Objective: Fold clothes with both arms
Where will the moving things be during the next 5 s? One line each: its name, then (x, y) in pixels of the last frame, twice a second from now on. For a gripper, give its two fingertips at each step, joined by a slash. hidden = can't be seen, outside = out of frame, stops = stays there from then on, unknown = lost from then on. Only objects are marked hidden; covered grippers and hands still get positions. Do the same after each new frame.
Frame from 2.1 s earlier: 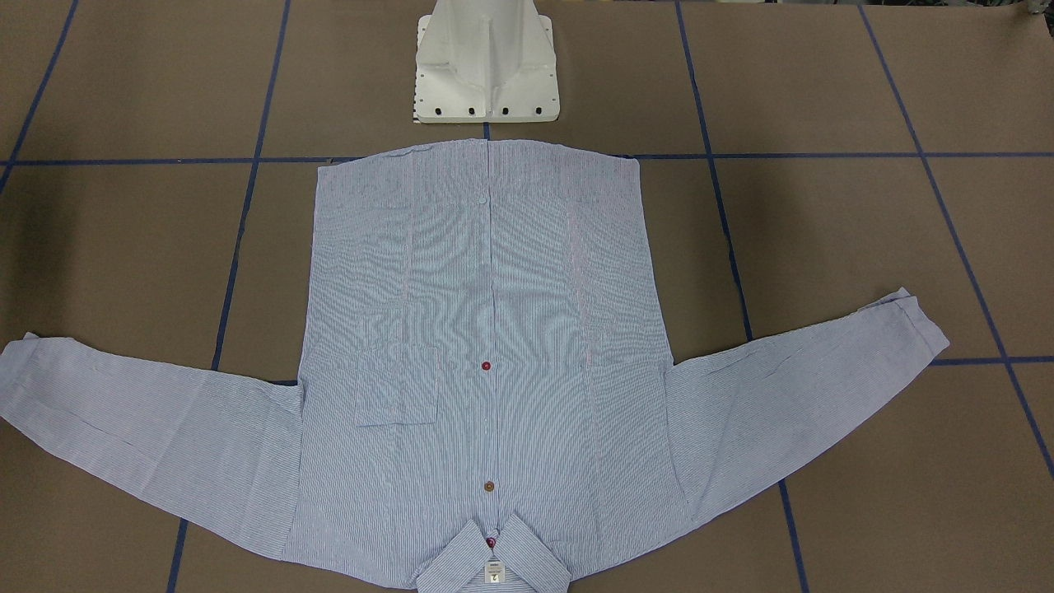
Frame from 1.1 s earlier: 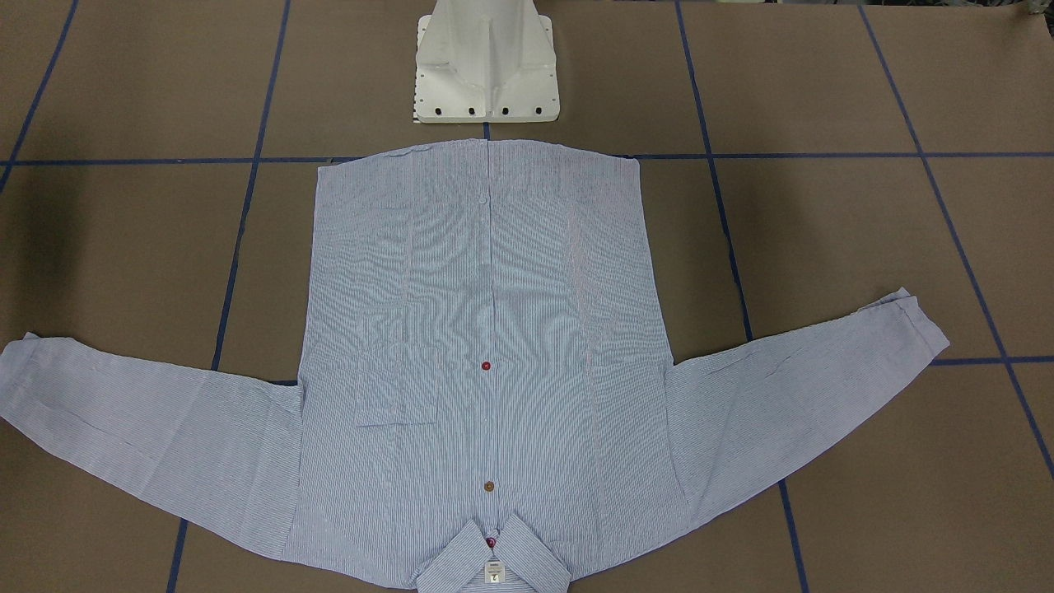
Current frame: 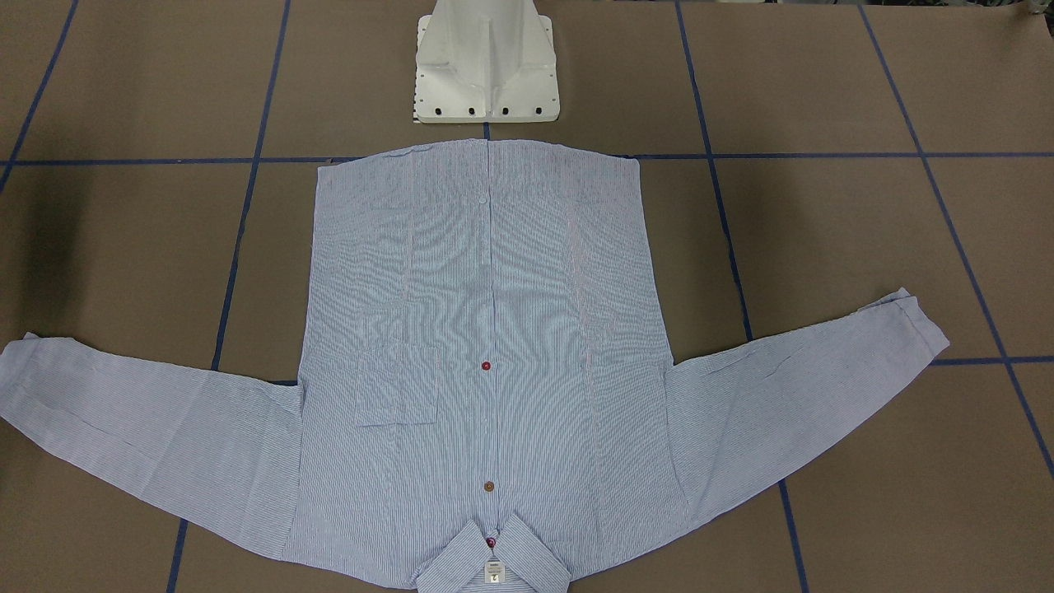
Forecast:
blue striped button-up shirt: (474, 385) (474, 385) (474, 385) (474, 385) (474, 385) (472, 385) (470, 384) (469, 383) (472, 382) (483, 382) (500, 380)
robot's right gripper: outside (17, 353)/outside (17, 356)/outside (35, 354)/outside (40, 352)/outside (40, 351)/(5, 337) (36, 349)/(15, 341) (30, 347)/(29, 347) (48, 352)/(47, 352) (142, 385)/(140, 385) (369, 384)/(368, 383)

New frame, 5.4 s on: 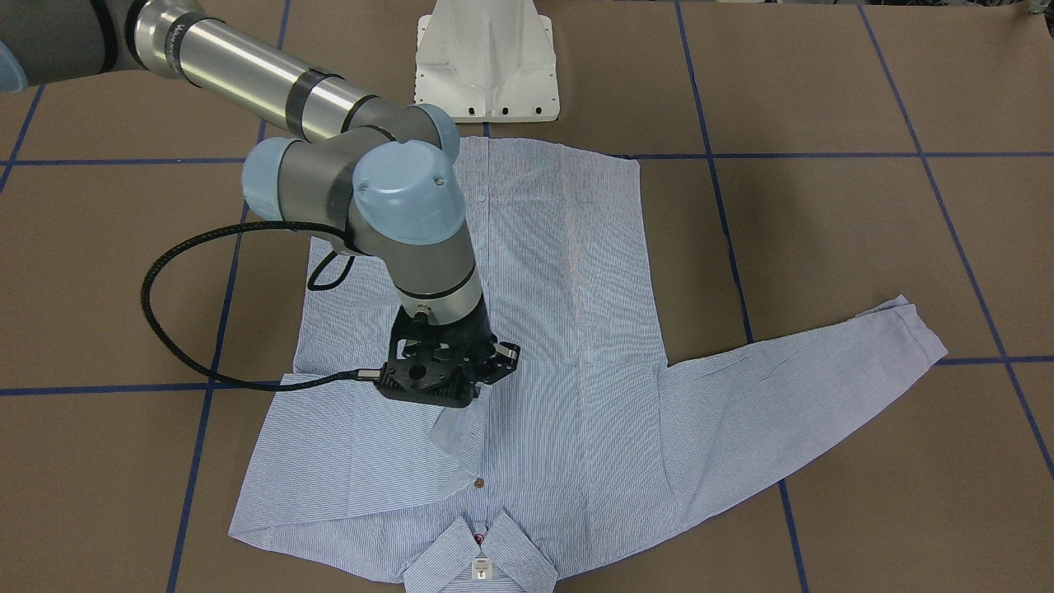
robot's left gripper: outside outside outside outside outside outside/(1011, 290) (1000, 341)/(949, 331) (962, 331)/(922, 333) (957, 316)/(926, 319) (935, 312)/(904, 314) (920, 311)/(896, 312)
robot's right gripper: (471, 392)/(469, 392) (523, 396)/(521, 396) (545, 392)/(543, 392) (563, 394)/(543, 392) (622, 384)/(557, 375) (594, 378)/(523, 363) (535, 354)/(469, 343) (520, 349)/(456, 339) stops

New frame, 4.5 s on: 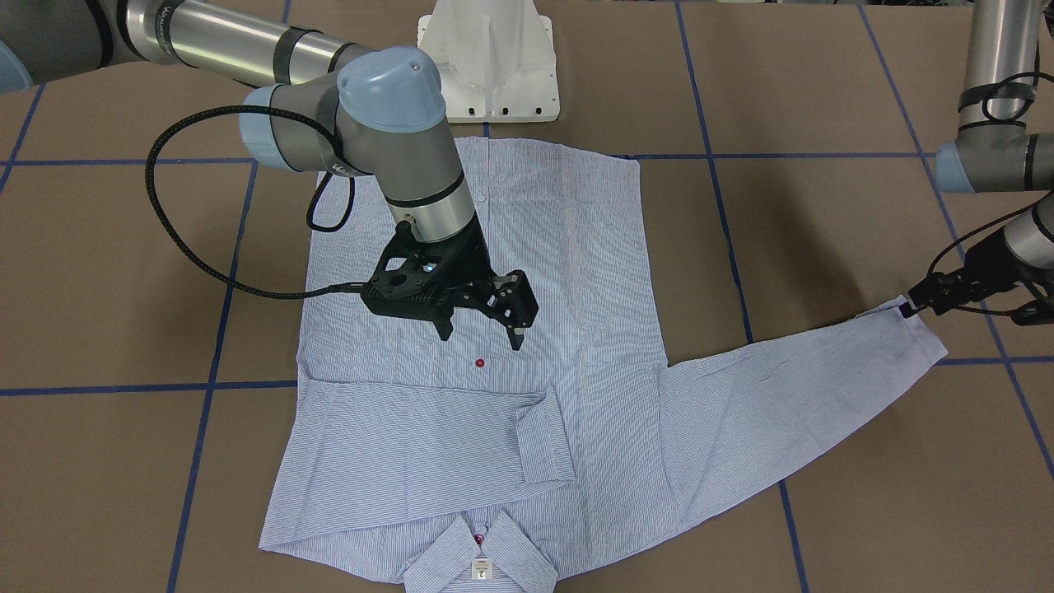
blue striped button-up shirt: (520, 376) (520, 376) (520, 376) (516, 375) (503, 372) (491, 370) (483, 368) (477, 367) stops
robot's left gripper: (933, 311)/(903, 314) (919, 311)/(895, 312) (902, 311)/(899, 311) (859, 313)/(858, 313) (776, 348)/(775, 348) (647, 333)/(646, 333) (491, 327)/(490, 326) (430, 335)/(429, 335) (403, 319)/(402, 319) (369, 320)/(366, 320) (389, 331)/(333, 319)
robot's right gripper: (516, 346)/(451, 338) (515, 346)/(450, 338) (515, 346)/(450, 337) (480, 336)/(416, 329) (409, 356)/(347, 345) (276, 382)/(214, 367) (226, 366)/(167, 350) (218, 366)/(159, 349) (211, 367)/(152, 349) (192, 350)/(133, 334) (183, 327)/(125, 312)

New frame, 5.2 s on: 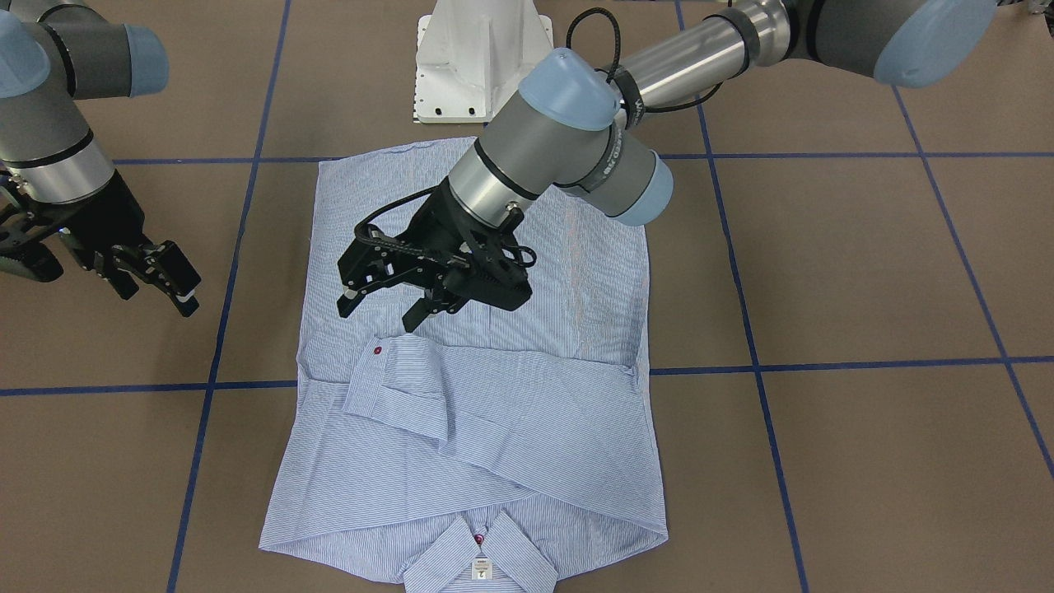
robot's left gripper: (406, 325)/(346, 310) (508, 304)/(456, 282) (563, 310)/(514, 284) (571, 308)/(522, 281) (583, 303)/(534, 276) (590, 304)/(542, 278) (591, 303)/(542, 278) (591, 302)/(543, 276) (592, 302)/(544, 277) (597, 255)/(552, 239) (609, 169)/(566, 165)
robot's right gripper: (194, 311)/(138, 295) (296, 257)/(251, 240) (363, 188)/(327, 169) (341, 177)/(313, 156) (343, 186)/(320, 167) (340, 186)/(317, 167) (338, 182)/(315, 163) (331, 180)/(317, 168) (329, 169)/(328, 168) (327, 159)/(326, 159) (319, 161)/(318, 161)

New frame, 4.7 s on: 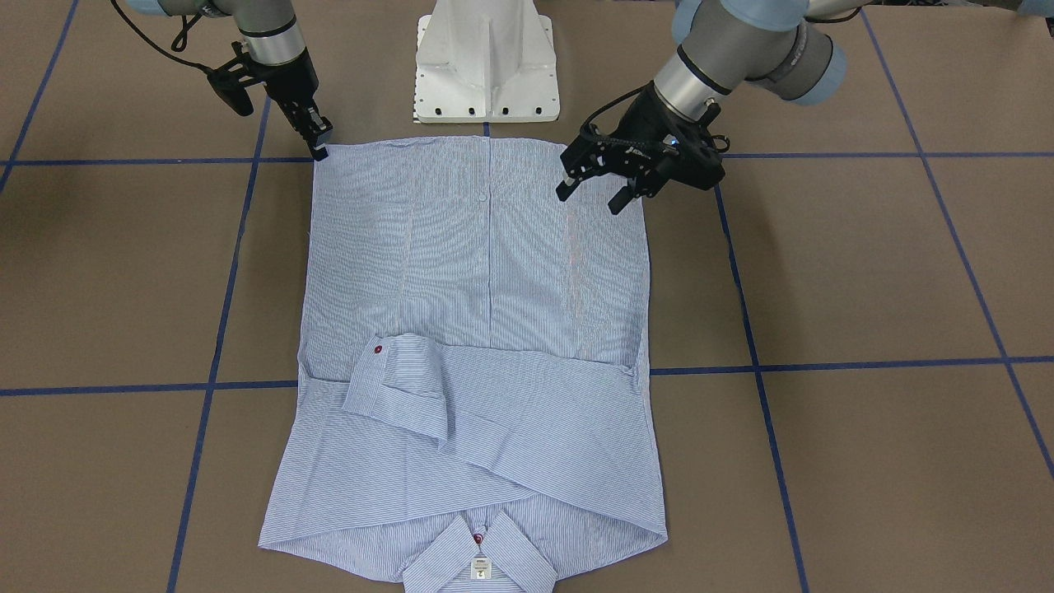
robot's left gripper: (606, 216)/(559, 203) (610, 157)/(569, 156) (629, 145)/(594, 151) (642, 151)/(611, 158) (644, 151)/(613, 158) (645, 153)/(615, 161) (646, 157)/(616, 164) (639, 158)/(612, 164) (634, 162)/(614, 167) (624, 168)/(623, 168) (624, 142)/(623, 142)

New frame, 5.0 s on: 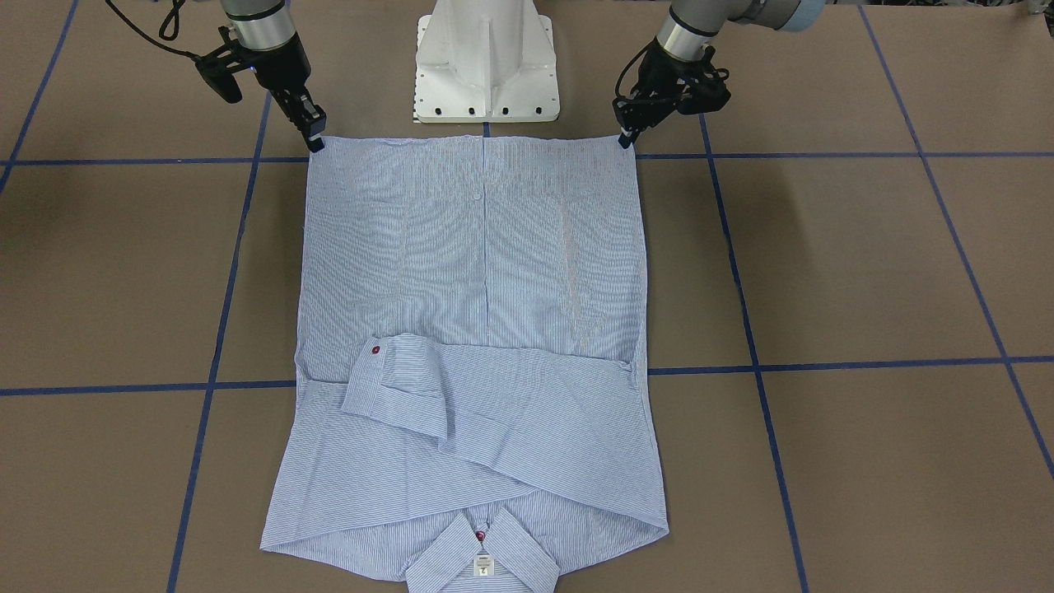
blue striped button-up shirt: (473, 362) (478, 317) (483, 271) (486, 276) (488, 294) (490, 313) (491, 336) (494, 353) (496, 360) stops
robot's left gripper: (623, 146)/(623, 146) (620, 78)/(620, 78) (611, 38)/(611, 38) (628, 61)/(627, 61) (652, 91)/(652, 91) (677, 135)/(676, 136) (674, 225)/(673, 225) (680, 321)/(680, 321) (699, 353)/(698, 353) (699, 381)/(698, 381) (702, 400)/(693, 408)
robot's right gripper: (318, 151)/(318, 150) (314, 112)/(314, 112) (298, 84)/(297, 83) (282, 97)/(281, 96) (285, 131)/(285, 130) (297, 185)/(297, 185) (283, 256)/(283, 255) (295, 339)/(294, 338) (305, 387)/(304, 386) (311, 422)/(310, 421) (309, 444)/(308, 443)

